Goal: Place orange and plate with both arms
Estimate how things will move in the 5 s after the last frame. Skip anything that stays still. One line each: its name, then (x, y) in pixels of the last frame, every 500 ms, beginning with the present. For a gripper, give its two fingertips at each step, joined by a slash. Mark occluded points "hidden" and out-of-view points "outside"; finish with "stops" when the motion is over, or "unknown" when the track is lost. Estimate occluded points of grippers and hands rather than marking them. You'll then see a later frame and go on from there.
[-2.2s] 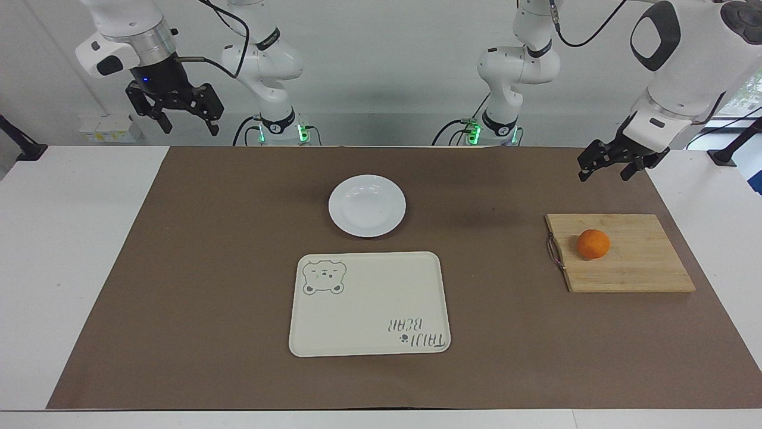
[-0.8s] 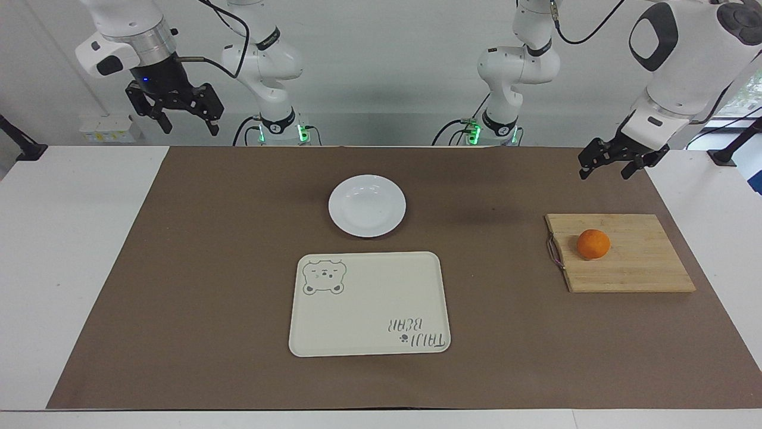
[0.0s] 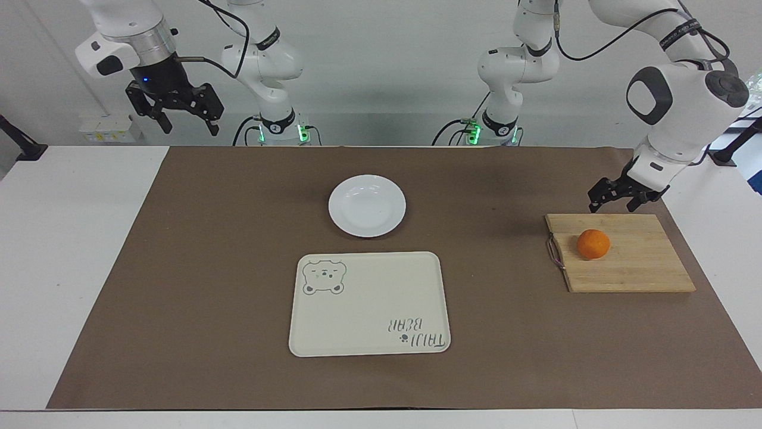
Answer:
orange: (593, 244) (593, 244) (594, 244) (598, 243) (611, 231) (615, 208) (594, 189) (531, 187) (473, 191) (426, 195) (390, 197)
robot's left gripper: (595, 209)/(630, 208) (595, 238)/(628, 236) (581, 251)/(612, 249) (582, 252)/(609, 251) (594, 243)/(623, 243) (609, 210)/(642, 210) (575, 194)/(609, 195) (511, 189)/(545, 192) (455, 197)/(486, 202) (404, 200)/(432, 204) (374, 204)/(401, 208)

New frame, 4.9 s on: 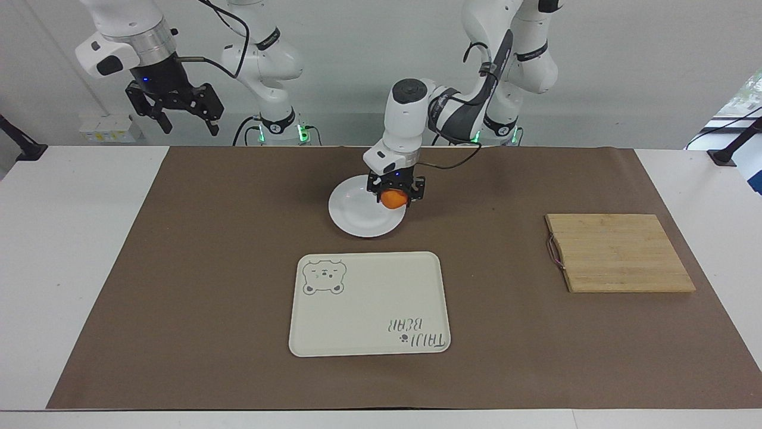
orange: (394, 195) (375, 204) (374, 216) (372, 216) (371, 216) (371, 216) (371, 216) (371, 216) (373, 215) (378, 213) (377, 225)
robot's left gripper: (379, 203)/(406, 207) (358, 210)/(384, 215) (364, 212)/(395, 215) (430, 219)/(465, 221) (516, 231)/(554, 231) (581, 212)/(619, 214) (594, 190)/(632, 191) (594, 167)/(633, 167) (592, 161)/(632, 161) stops
robot's right gripper: (170, 130)/(214, 132) (169, 130)/(212, 132) (178, 135)/(218, 135) (224, 164)/(257, 156) (268, 199)/(292, 183) (301, 205)/(317, 189) (318, 209)/(333, 195) (329, 208)/(343, 195) (339, 206)/(349, 196) (344, 203)/(345, 203) (341, 213)/(342, 213)

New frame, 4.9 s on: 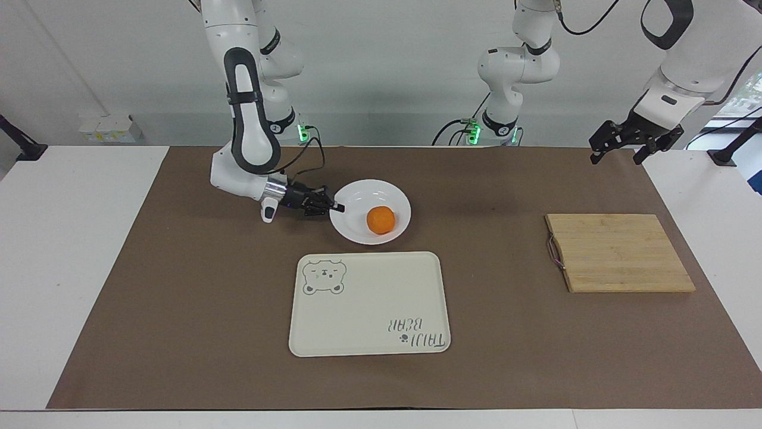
orange: (381, 219) (360, 246) (354, 295) (373, 299) (387, 298) stops
white plate: (370, 211) (350, 243) (346, 278) (365, 286) stops
robot's right gripper: (343, 210)/(344, 210) (323, 238)/(323, 237) (318, 266)/(318, 266) (338, 273)/(339, 273) (342, 275)/(343, 275) (336, 276)/(346, 274) (304, 274)/(326, 270) (261, 246)/(293, 242) (209, 202)/(247, 200) (184, 155)/(226, 155) (173, 145)/(215, 146)

